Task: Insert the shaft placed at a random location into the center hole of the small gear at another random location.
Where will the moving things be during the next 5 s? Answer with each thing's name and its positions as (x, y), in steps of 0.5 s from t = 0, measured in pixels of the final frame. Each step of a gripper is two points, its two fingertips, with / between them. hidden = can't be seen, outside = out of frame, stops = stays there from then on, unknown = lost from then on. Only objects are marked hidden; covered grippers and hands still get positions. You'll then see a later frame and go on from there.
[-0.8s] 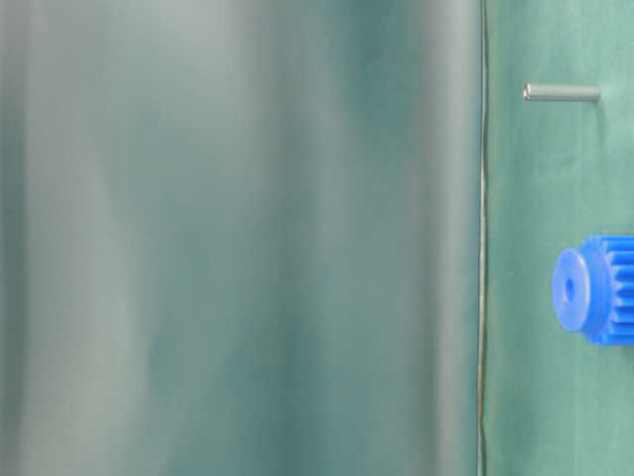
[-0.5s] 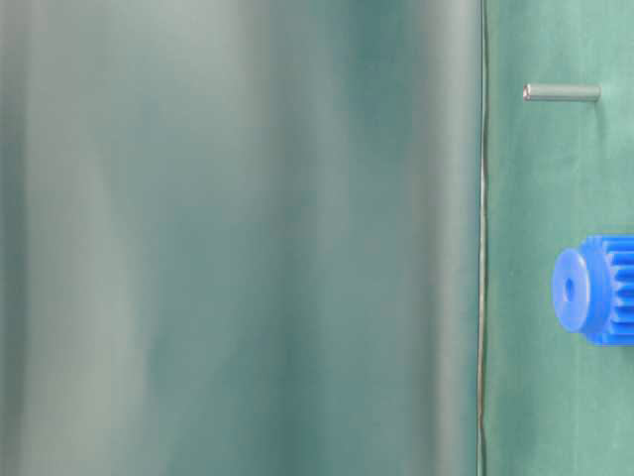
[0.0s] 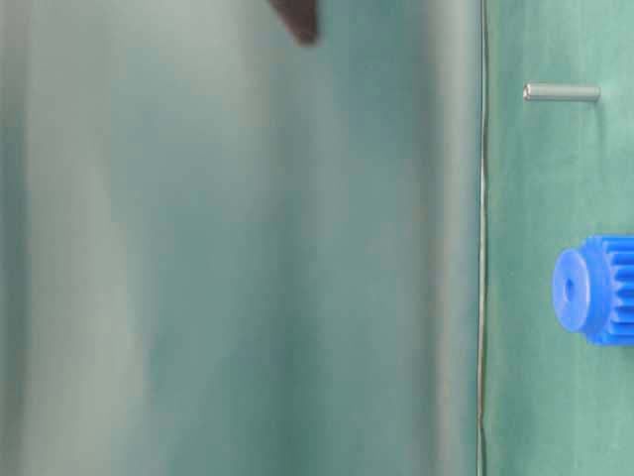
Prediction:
silver metal shaft: (562, 92) (562, 92) (547, 93) (518, 93) (490, 94) (470, 96) (482, 189) (496, 223) (510, 255) (524, 287) (508, 290)
black robot gripper: (309, 41)/(296, 27) (463, 87)/(439, 76) (520, 108)/(496, 100) (490, 107)/(477, 101) (461, 106)/(457, 102) (443, 109)/(439, 105) (451, 203)/(446, 198) (465, 238)/(460, 233) (479, 272)/(474, 266) (494, 306)/(489, 299) (476, 308)/(471, 301)

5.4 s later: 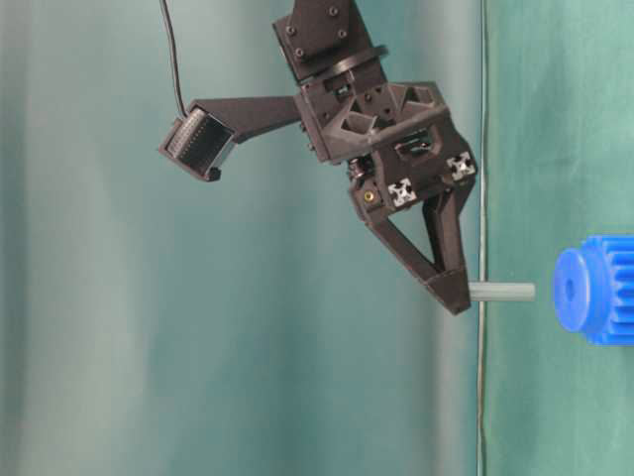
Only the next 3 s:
silver metal shaft: (492, 292) (527, 288) (502, 292) (499, 293) (530, 291) (555, 289) hidden
black robot gripper: (460, 309)/(455, 302) (496, 308)/(491, 301) (470, 311)/(465, 304) (467, 311)/(462, 305) (499, 309)/(495, 302) (531, 308)/(526, 301) (557, 308)/(551, 301)

